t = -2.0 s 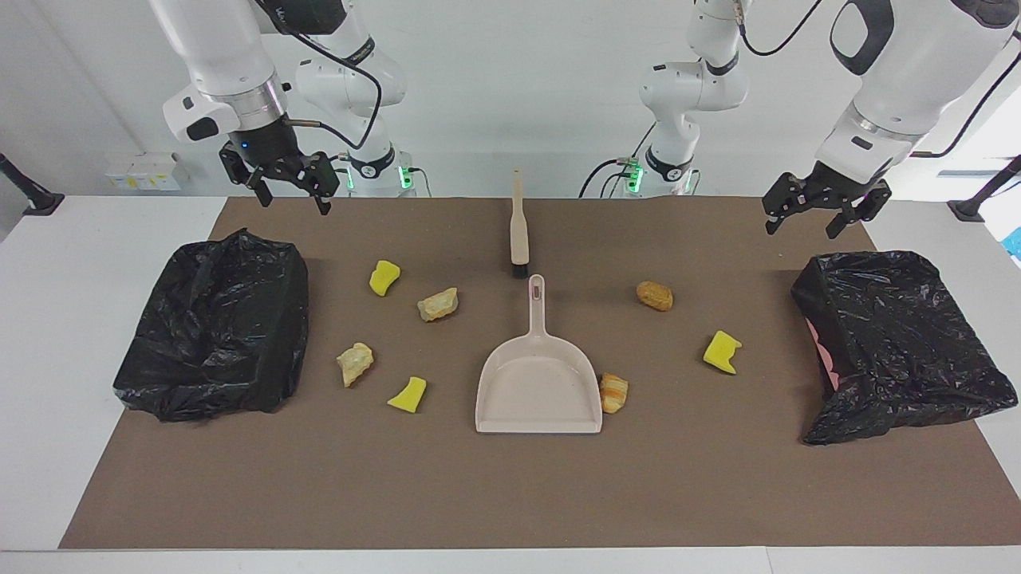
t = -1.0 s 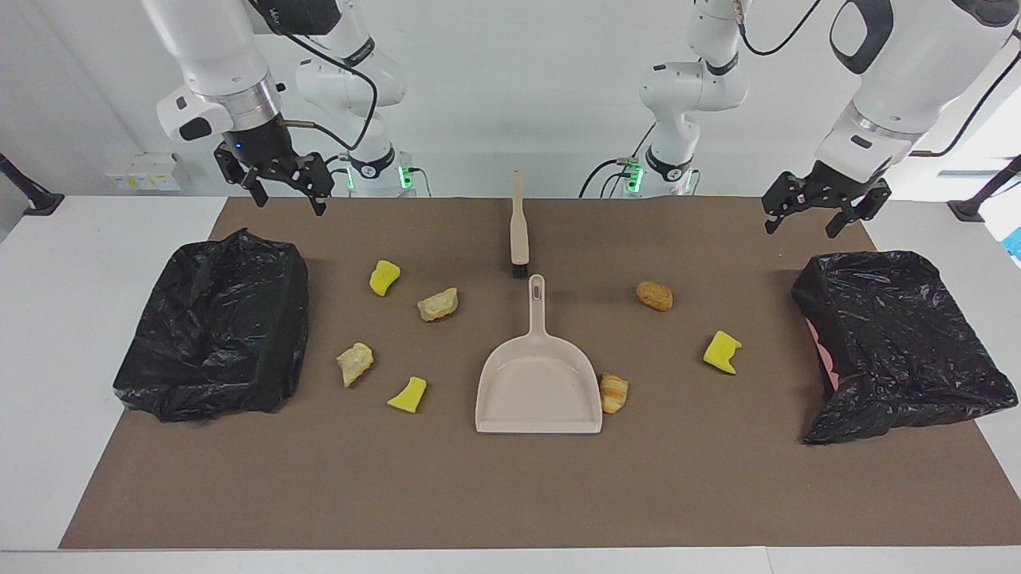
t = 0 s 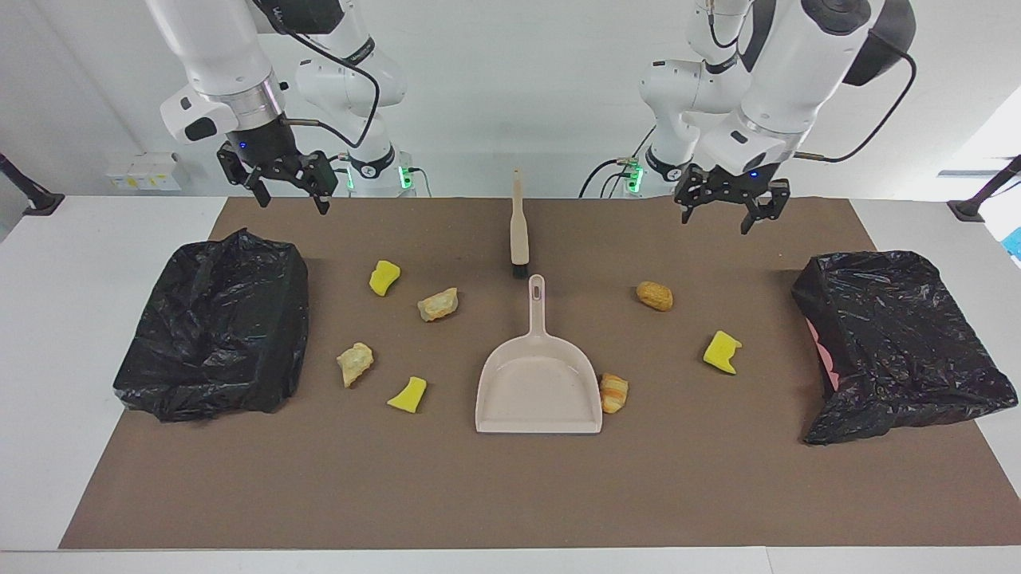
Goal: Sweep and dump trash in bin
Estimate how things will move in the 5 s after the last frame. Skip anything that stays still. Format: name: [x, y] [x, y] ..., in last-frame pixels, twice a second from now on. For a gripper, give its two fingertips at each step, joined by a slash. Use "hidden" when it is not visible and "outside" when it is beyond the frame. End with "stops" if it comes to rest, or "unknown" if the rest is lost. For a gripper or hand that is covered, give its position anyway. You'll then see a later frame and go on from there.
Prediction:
beige dustpan: [538, 376] [538, 376] [538, 376] [538, 376] [538, 376] [538, 376] [543, 379] [549, 381] [527, 394] [512, 404] [493, 385]
beige hand brush: [518, 230] [518, 230] [518, 230] [518, 230] hidden hidden hidden hidden hidden [584, 258] [713, 311]
robot's left gripper: [680, 220]/[735, 230] [599, 207]/[648, 216] [535, 205]/[577, 211] [504, 202]/[540, 208] [499, 202]/[534, 206] [504, 205]/[528, 207] [516, 206]/[526, 207] [535, 208]/[545, 208] [566, 222]/[576, 221] [615, 251]/[626, 248] [688, 287]/[698, 283]
robot's right gripper: [268, 203]/[323, 210] [279, 209]/[334, 214] [348, 252]/[402, 256] [434, 296]/[484, 301] [500, 316]/[546, 319] [520, 315]/[563, 315] [525, 310]/[551, 310] [528, 312]/[542, 310] [471, 331]/[485, 325] [414, 356]/[424, 344] [418, 367]/[422, 353]

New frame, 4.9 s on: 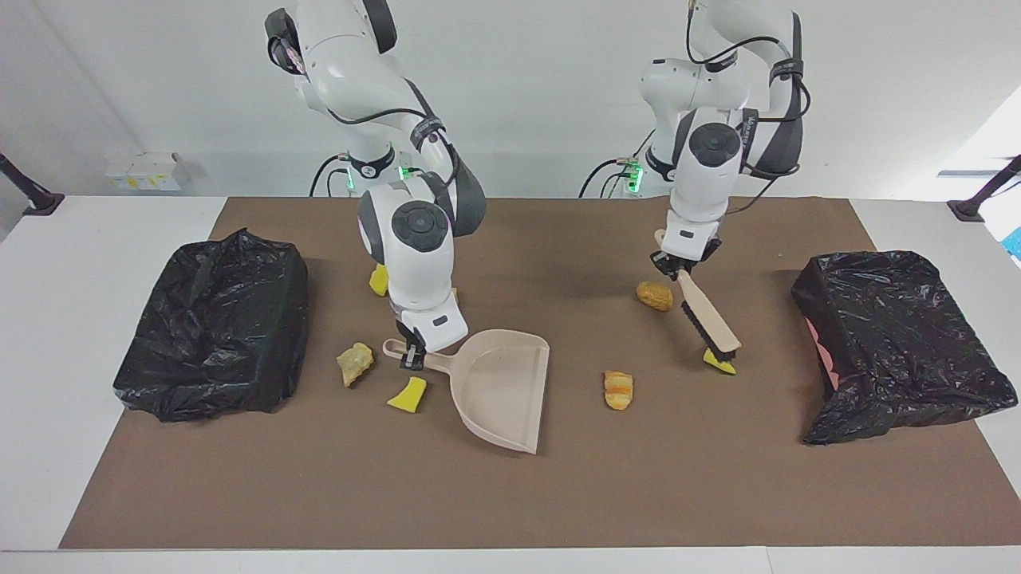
beige dustpan: [491, 386] [500, 380] [512, 374] [514, 373] stops
beige hand brush: [705, 309] [760, 323] [761, 332] [669, 346] [602, 338] [584, 330] [578, 303] [632, 272] [649, 260] [633, 289] [615, 320]
yellow sponge piece: [721, 351] [721, 351] [721, 351] [642, 360] [578, 351] [554, 349] [515, 349] stops
small striped croissant: [617, 389] [617, 389] [617, 389] [611, 392] [585, 385] [582, 382] stops
brown oval bread roll: [654, 295] [654, 295] [654, 295] [654, 295] [654, 295] [654, 295] [654, 295] [654, 295] [649, 301] [632, 322] [609, 349]
robot's left gripper: [678, 282]/[689, 278] [746, 299]/[757, 296] [697, 309]/[708, 307] [641, 313]/[653, 312] [590, 304]/[601, 305] [538, 285]/[549, 286] [562, 272]/[573, 270] [602, 244]/[611, 237] [620, 240]/[628, 233] [601, 271]/[609, 265] [578, 306]/[587, 301]
robot's right gripper: [417, 367]/[421, 353] [433, 367]/[435, 352] [443, 366]/[444, 352] stops

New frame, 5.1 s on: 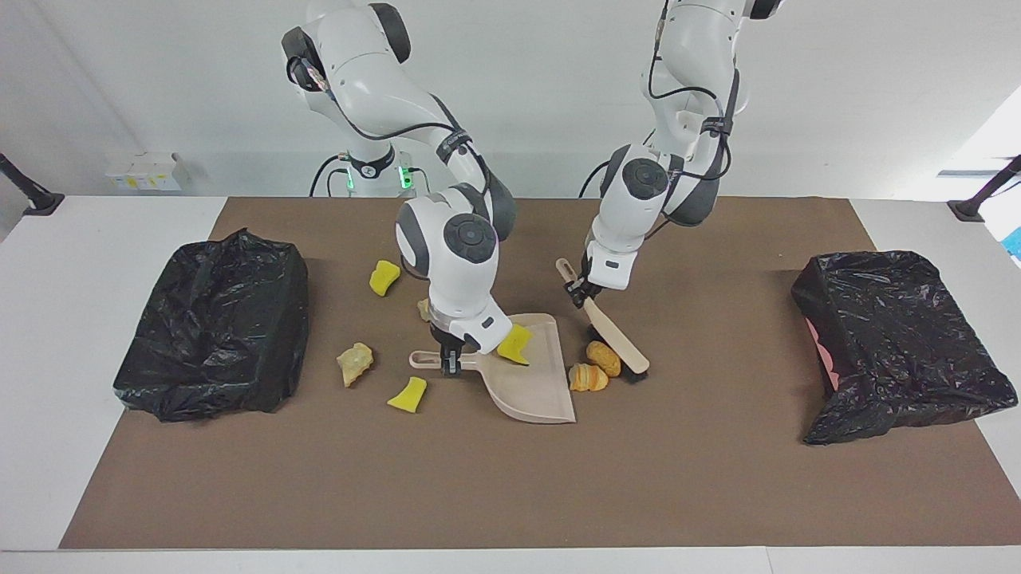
beige dustpan: [518, 368] [518, 368] [518, 368] [514, 370] [345, 340] [227, 311] [183, 303] [170, 301] [178, 296] [147, 273] [183, 283]
beige hand brush: [609, 328] [570, 327] [555, 332] [573, 325] [547, 252] [550, 233] stops
yellow sponge piece: [514, 344] [514, 344] [514, 336] [510, 340] [356, 305] [239, 279] [201, 273] [198, 273] [227, 274] stops
small striped croissant: [587, 378] [547, 400] [528, 394] [523, 397] [346, 370] [231, 336] [200, 328] [198, 329] [241, 333] stops
brown oval bread roll: [603, 357] [566, 373] [504, 375] [499, 378] [324, 343] [206, 316] [169, 307] [173, 304] [243, 303] stops
robot's left gripper: [567, 308]/[576, 304] [511, 295]/[522, 295] [540, 301]/[551, 299] [551, 278]/[562, 276] [531, 224]/[541, 223] [533, 212]/[546, 210] [542, 238]/[578, 231] [594, 267]/[634, 262] [683, 263]/[731, 265] [745, 237]/[798, 241] [758, 240]/[812, 245]
robot's right gripper: [445, 372]/[445, 357] [445, 371]/[445, 357] [445, 370]/[444, 356] [387, 370]/[391, 355] [259, 329]/[265, 313] [133, 303]/[140, 288] [86, 294]/[91, 279] [74, 283]/[78, 267] [98, 260]/[103, 245] [48, 214]/[57, 199] [89, 230]/[98, 215]

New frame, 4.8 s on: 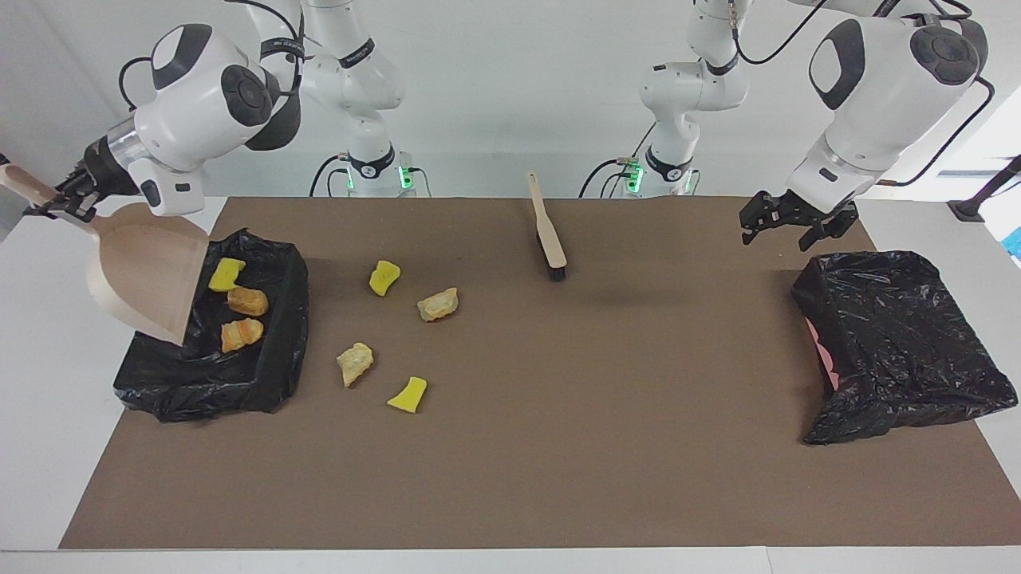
beige dustpan: [139, 265] [242, 307] [345, 349] [424, 385] [499, 400] [550, 391] [566, 387] stops
robot's left gripper: [750, 242]/[803, 247] [769, 236]/[824, 239] [774, 244]/[827, 242] [767, 244]/[821, 243] [768, 245]/[822, 243] [768, 245]/[822, 243] [769, 245]/[823, 243] [767, 245]/[821, 243] [765, 247]/[818, 245] [744, 257]/[799, 258] [680, 277]/[732, 282]
robot's right gripper: [46, 211]/[55, 195] [152, 253]/[164, 241] [272, 279]/[288, 270] [387, 317]/[404, 313] [484, 314]/[500, 313] [544, 315]/[560, 315] [553, 313]/[568, 313] [555, 312]/[570, 312] [553, 312]/[573, 312] [546, 286]/[578, 285] [516, 212]/[562, 208]

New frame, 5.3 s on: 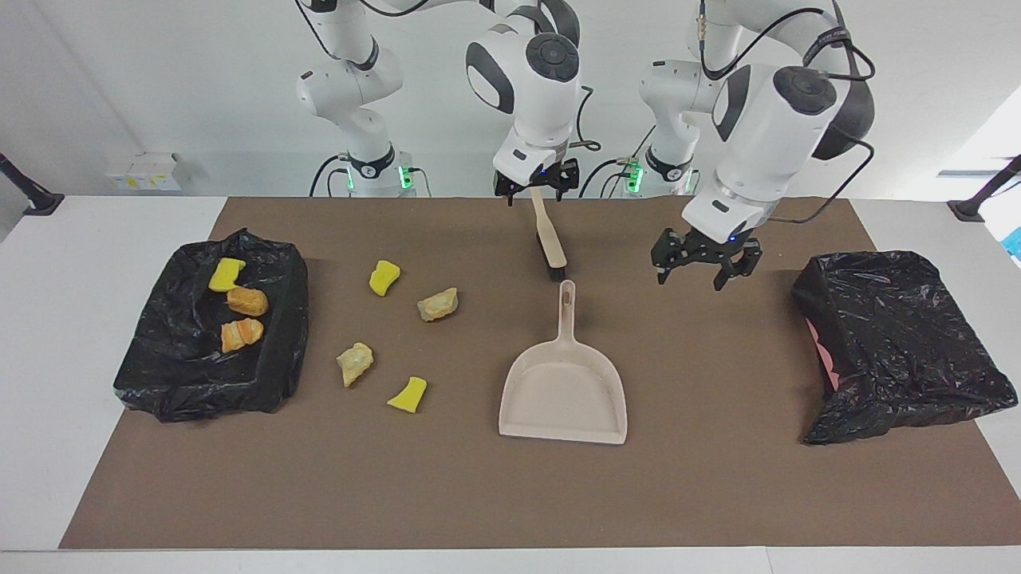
beige dustpan: [563, 386] [563, 386] [563, 386] [563, 386] [565, 387] [560, 378] [554, 354] [550, 336] [539, 315] [528, 301] [525, 300]
beige hand brush: [547, 231] [547, 231] [547, 231] [547, 231] [547, 231] [463, 228] [405, 235] [376, 232] [378, 238] [427, 252] [473, 254]
yellow sponge piece: [385, 277] [385, 277] [385, 277] [385, 277] [385, 277] [385, 277] [385, 277] [385, 277] [393, 282] [433, 293] [488, 305]
pale bread chunk: [437, 303] [437, 303] [437, 303] [437, 303] [437, 303] [437, 303] [437, 303] [437, 303] [437, 303] [449, 311] [466, 320]
robot's left gripper: [633, 291]/[683, 297] [563, 307]/[610, 313] [548, 310]/[591, 315] [557, 315]/[577, 317] [567, 318]/[582, 320] [595, 309]/[608, 316] [618, 308]/[626, 319] [615, 302]/[620, 315] [595, 284]/[597, 296] [590, 280]/[592, 291] [587, 281]/[589, 293]
robot's right gripper: [514, 196]/[557, 191] [513, 180]/[550, 173] [516, 191]/[549, 185] [529, 189]/[539, 187] [525, 186]/[535, 185] [478, 174]/[489, 177] [429, 185]/[439, 191] [404, 184]/[413, 191] [406, 187]/[415, 193] [438, 198]/[448, 201] [472, 199]/[483, 198]

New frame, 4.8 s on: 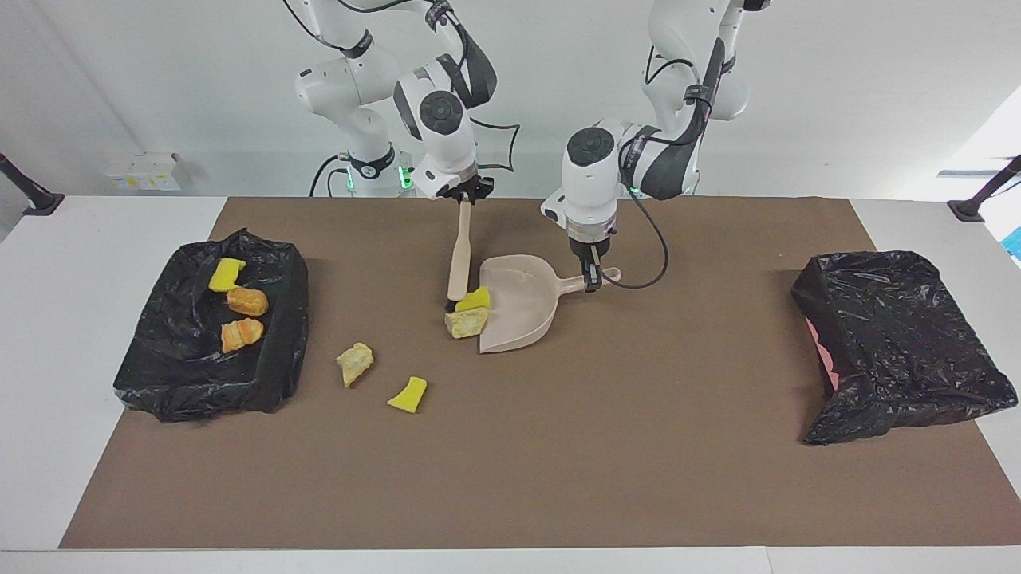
beige dustpan: [525, 300] [525, 300] [524, 304] [523, 308] [521, 309] [519, 308] [520, 307] [520, 307] [518, 314] [520, 316] [528, 327]
beige hand brush: [461, 258] [488, 247] [460, 273] [432, 298] [327, 344] [321, 355] [419, 336] [456, 319] [467, 266] [469, 263] [479, 274]
yellow sponge piece: [472, 301] [509, 311] [515, 318] [522, 325] [520, 327] [520, 326] [524, 323] [525, 322] [528, 322] [530, 324] [534, 335]
pale bread chunk: [466, 322] [467, 317] [467, 318] [467, 319] [467, 319] [467, 319] [479, 309] [490, 302] [512, 292] [514, 293] [518, 303]
pale bread chunk: [354, 364] [354, 364] [354, 364] [354, 364] [354, 364] [354, 364] [439, 335] [473, 319] [493, 295] [495, 297] [501, 309]
yellow sponge piece: [408, 394] [408, 394] [408, 394] [408, 394] [408, 394] [408, 394] [468, 367] [494, 354] [509, 332] [510, 333] [517, 344]
robot's right gripper: [460, 202]/[470, 202] [481, 190]/[492, 188] [452, 206]/[464, 205] [387, 251]/[400, 250] [316, 279]/[330, 280] [331, 292]/[344, 291] [396, 284]/[408, 280] [434, 244]/[444, 239] [430, 211]/[441, 206] [442, 201]/[454, 197] [461, 210]/[474, 207]

